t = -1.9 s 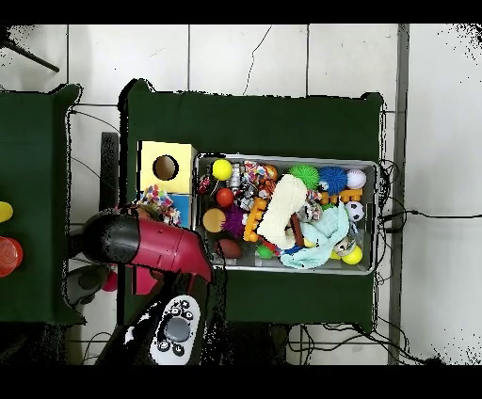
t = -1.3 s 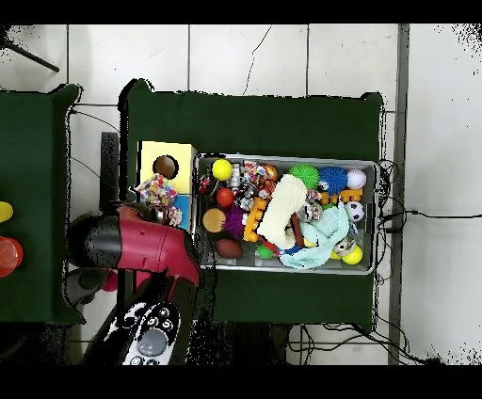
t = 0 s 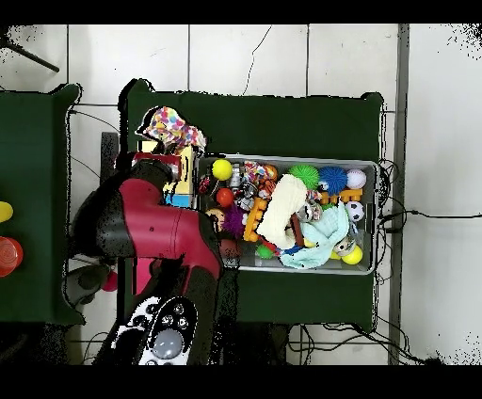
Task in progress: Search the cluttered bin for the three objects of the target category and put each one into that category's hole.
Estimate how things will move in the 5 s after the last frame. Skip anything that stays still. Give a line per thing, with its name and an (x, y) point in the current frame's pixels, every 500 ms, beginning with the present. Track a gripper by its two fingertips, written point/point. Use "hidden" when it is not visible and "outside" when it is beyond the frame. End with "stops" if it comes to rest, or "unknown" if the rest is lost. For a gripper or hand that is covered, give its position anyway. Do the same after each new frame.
colourful polka-dot cloth: (172, 129) (181, 153) (172, 200) (159, 196) (157, 178) (159, 162) (160, 165) (160, 166) (160, 165) stops
gripper: (170, 142)/(170, 142) (179, 162)/(179, 162) (170, 211)/(170, 211) (155, 205)/(155, 205) (153, 190)/(153, 190) (158, 174)/(158, 174) (160, 177)/(160, 177) (160, 178)/(160, 178) (160, 178)/(160, 178) (154, 178)/(170, 181) (154, 181)/(169, 183)

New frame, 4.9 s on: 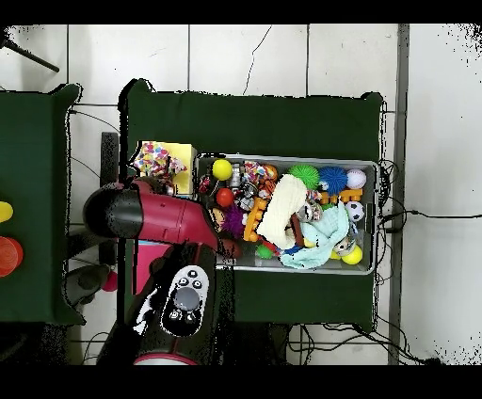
gripper: (154, 180)/(170, 183) (152, 189)/(168, 191) (152, 200)/(167, 202) (152, 192)/(169, 194) (138, 188)/(156, 190) (129, 172)/(149, 173) (140, 157)/(140, 157) (150, 141)/(150, 141) (165, 126)/(165, 126) (175, 128)/(175, 128) (177, 129)/(177, 129)

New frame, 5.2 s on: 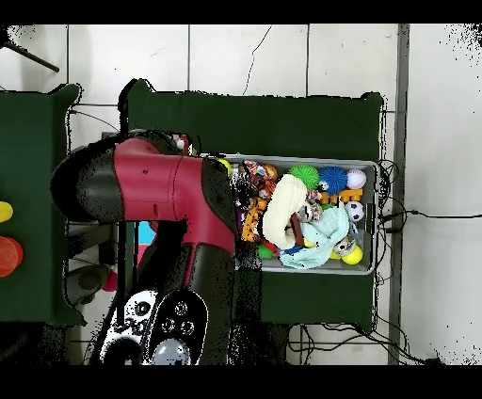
gripper: (179, 133)/(179, 133) (184, 145)/(184, 145) (181, 154)/(181, 154) (168, 151)/(168, 151) (155, 148)/(155, 148) (160, 156)/(160, 156) (165, 164)/(165, 164) (161, 168)/(161, 168) (156, 168)/(156, 168) (156, 158)/(156, 158) (157, 142)/(157, 142)

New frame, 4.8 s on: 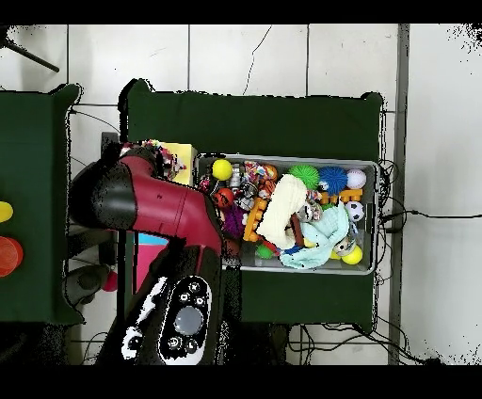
gripper: (157, 146)/(157, 146) (158, 143)/(158, 143) (161, 151)/(161, 151) (165, 155)/(165, 155) (167, 164)/(167, 164) (165, 177)/(165, 177) (166, 173)/(166, 173) (166, 156)/(166, 156) (168, 153)/(168, 153) (169, 155)/(169, 155) (173, 161)/(173, 161)

